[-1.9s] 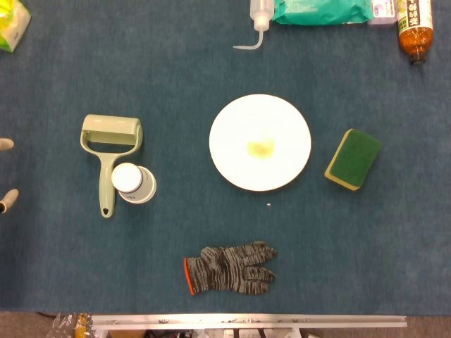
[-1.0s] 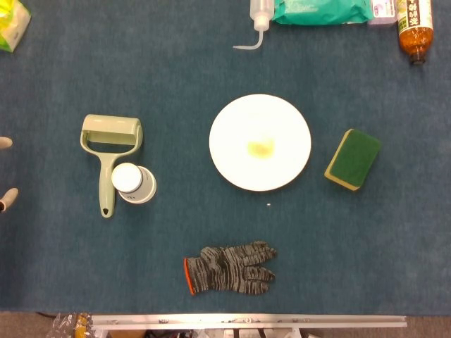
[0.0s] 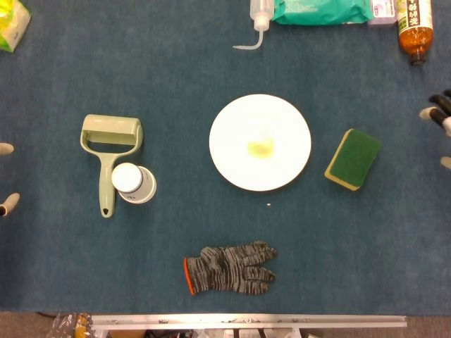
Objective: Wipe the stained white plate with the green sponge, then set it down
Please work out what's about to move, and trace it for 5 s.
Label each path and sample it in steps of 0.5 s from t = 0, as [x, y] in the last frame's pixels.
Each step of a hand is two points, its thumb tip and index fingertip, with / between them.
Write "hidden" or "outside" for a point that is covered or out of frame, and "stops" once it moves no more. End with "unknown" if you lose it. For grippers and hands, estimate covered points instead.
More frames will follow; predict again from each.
green and yellow sponge: [353, 159] [353, 159] [353, 159] [353, 159] [353, 160] [354, 158] [351, 139] [327, 120] [292, 119] [270, 125] [265, 125]
left robot hand: [18, 195]/[12, 149] [16, 200]/[11, 154] [14, 202]/[8, 156] [11, 203]/[3, 158] [10, 204]/[1, 159] [11, 204]/[2, 159] [13, 203]/[5, 157] [13, 203]/[6, 158] [13, 205]/[5, 160] [11, 207]/[3, 163] [9, 209]/[1, 165]
right robot hand: [442, 161]/[421, 115] [415, 152]/[374, 110] [396, 158]/[351, 115] [380, 159]/[332, 117] [375, 160]/[337, 128] [377, 158]/[348, 134] [376, 141]/[349, 113] [349, 123]/[324, 95] [314, 119]/[287, 94] [292, 123]/[264, 100] [286, 123]/[258, 101]

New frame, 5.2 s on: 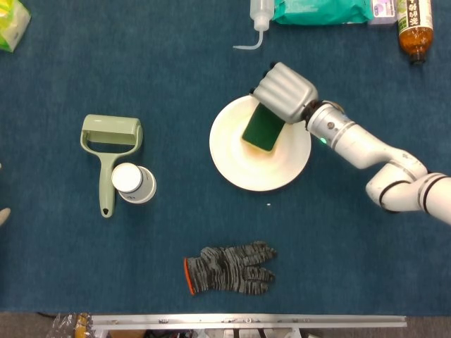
green and yellow sponge: [266, 123] [259, 121] [252, 131] [259, 124] [261, 123] [264, 132] [276, 126] [277, 123] [271, 127] [282, 120] [283, 116]
right robot hand: [287, 122]/[259, 100] [280, 120]/[252, 97] [273, 130]/[245, 108] [280, 124]/[252, 103] [282, 123]/[254, 100] [285, 132]/[256, 110] [297, 127]/[268, 106] [297, 124]/[269, 103] [292, 129]/[264, 108] [302, 123]/[274, 101] [303, 120]/[276, 97]

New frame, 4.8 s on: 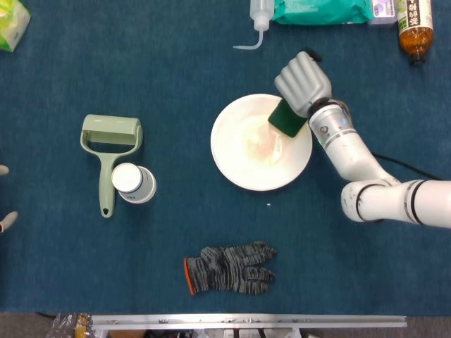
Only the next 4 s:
green and yellow sponge: [291, 113] [272, 121] [296, 111] [334, 124] [372, 156] [377, 166] stops
left robot hand: [16, 213]/[8, 170] [16, 213]/[6, 170] [18, 212]/[9, 169] [24, 209]/[17, 165] [31, 205]/[25, 162] [31, 204]/[25, 160] [27, 192]/[19, 147] [12, 173]/[0, 124] [14, 173]/[1, 124]
right robot hand: [310, 116]/[283, 94] [292, 125]/[264, 102] [316, 116]/[290, 91] [356, 129]/[333, 100] [397, 162]/[374, 129] [404, 174]/[374, 128] [416, 159]/[381, 89] outside outside

